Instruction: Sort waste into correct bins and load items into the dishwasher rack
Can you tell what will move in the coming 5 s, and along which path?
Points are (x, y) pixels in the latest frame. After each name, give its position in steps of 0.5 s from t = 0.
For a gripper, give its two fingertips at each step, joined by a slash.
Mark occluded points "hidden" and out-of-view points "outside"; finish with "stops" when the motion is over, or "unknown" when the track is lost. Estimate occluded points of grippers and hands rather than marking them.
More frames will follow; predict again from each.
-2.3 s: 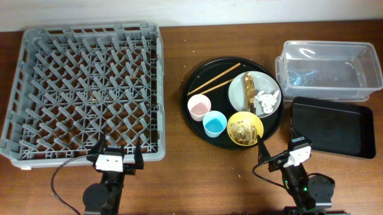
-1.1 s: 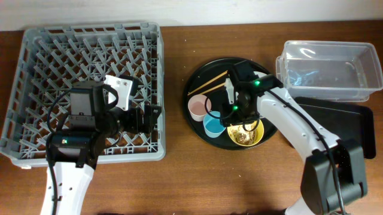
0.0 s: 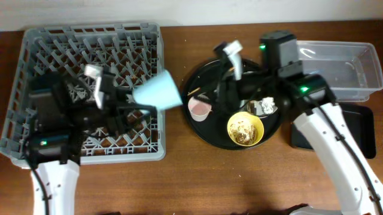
blue cup: (157, 92) (123, 106) (89, 121) hidden hidden (83, 124) stops
pink cup: (199, 107) (199, 107) (199, 107) (194, 102) (159, 106) (112, 123) stops
gold wrapper: (250, 93) hidden hidden hidden (250, 93) (250, 93) (250, 93) (282, 79) (313, 80) (317, 84) (317, 84)
crumpled white napkin: (267, 101) hidden hidden hidden (267, 101) (267, 101) (267, 101) (267, 101) (267, 101) (292, 77) (296, 69)
robot's left gripper: (154, 98)/(156, 108) (66, 136)/(80, 124) (98, 94)/(120, 88) (171, 85)/(173, 94) (131, 100)/(145, 98) (97, 126)/(127, 116) (124, 86)/(154, 90) stops
robot's right gripper: (193, 97)/(199, 89) (219, 105)/(233, 102) (209, 101)/(223, 99) (200, 91)/(200, 91) (242, 87)/(257, 87) (250, 99)/(272, 100) (246, 95)/(246, 95) (260, 82)/(260, 82) (249, 85)/(268, 86) (308, 46)/(312, 47) (230, 116)/(246, 115)

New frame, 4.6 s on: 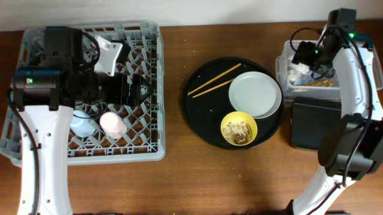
yellow bowl: (239, 128) (240, 128) (243, 127) (293, 109) (308, 105) (261, 119) (228, 128) (231, 128) stops
food scraps: (238, 132) (238, 132) (243, 131) (299, 129) (312, 128) (311, 126) stops
wooden chopstick: (214, 79) (214, 79) (212, 80) (212, 81) (212, 81) (212, 81) (208, 79) (199, 75) (171, 83) (151, 85) (151, 82)
wooden chopstick: (220, 85) (219, 86) (218, 86) (218, 87) (218, 87) (218, 87) (218, 88) (218, 90) (218, 92) (218, 92) (185, 68)
robot's left gripper: (124, 86)/(154, 90) (129, 76)/(157, 82) (145, 81)/(175, 92) (144, 81)/(175, 92) (144, 81)/(174, 93) (144, 83)/(174, 94) (188, 67)/(205, 79) (217, 82)/(217, 82) (148, 69)/(148, 69) (206, 90)/(215, 96) (195, 79)/(195, 79)
robot's right gripper: (294, 57)/(316, 66) (236, 115)/(254, 114) (222, 135)/(223, 134) (304, 102)/(304, 102) (307, 98)/(307, 98) (260, 103)/(260, 103) (251, 103)/(267, 105) (255, 111)/(269, 113) stops

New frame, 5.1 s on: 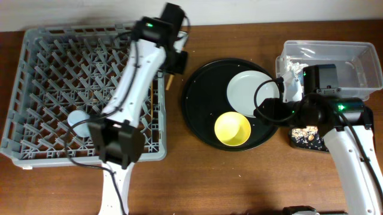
yellow bowl: (232, 128) (232, 128) (233, 129) (235, 129) (238, 130) (239, 130) (239, 130) (223, 120) hidden (104, 78) (118, 86)
wooden chopstick: (177, 62) (160, 73) (206, 122) (212, 124) (207, 108) (165, 87) (151, 83) stops
robot's left gripper: (175, 71)/(175, 71) (161, 78)/(161, 78) (147, 67)/(158, 66) (199, 112)/(212, 119) (206, 131)/(207, 131) (152, 87)/(155, 87) (189, 96)/(198, 98) (219, 130)/(219, 130) (107, 73)/(107, 73) (92, 79)/(92, 79) (109, 97)/(131, 101)

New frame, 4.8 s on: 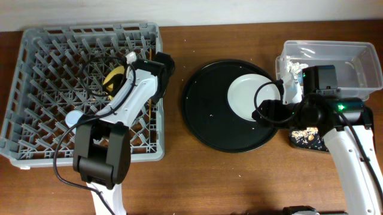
yellow bowl: (115, 81) (123, 94) stops
light grey plate: (254, 97) (254, 97) (209, 83) (163, 68) (113, 63) (72, 68) (78, 89) stops
robot's left gripper: (104, 88)/(112, 90) (179, 74)/(202, 76) (224, 102)/(231, 103) (179, 83)/(179, 83) (60, 65)/(60, 65) (51, 72)/(51, 72) (67, 84)/(104, 77) (47, 138)/(94, 130) (60, 184)/(105, 176) (60, 184)/(105, 176) (63, 120)/(106, 116)
robot's right gripper: (253, 115)/(271, 118) (258, 114)/(276, 119) (275, 115)/(294, 124) (275, 115)/(294, 125) (275, 115)/(294, 125) (275, 115)/(294, 125) (267, 109)/(291, 111) (263, 136)/(294, 123) (258, 140)/(289, 125) (254, 140)/(284, 126) (254, 140)/(284, 126)

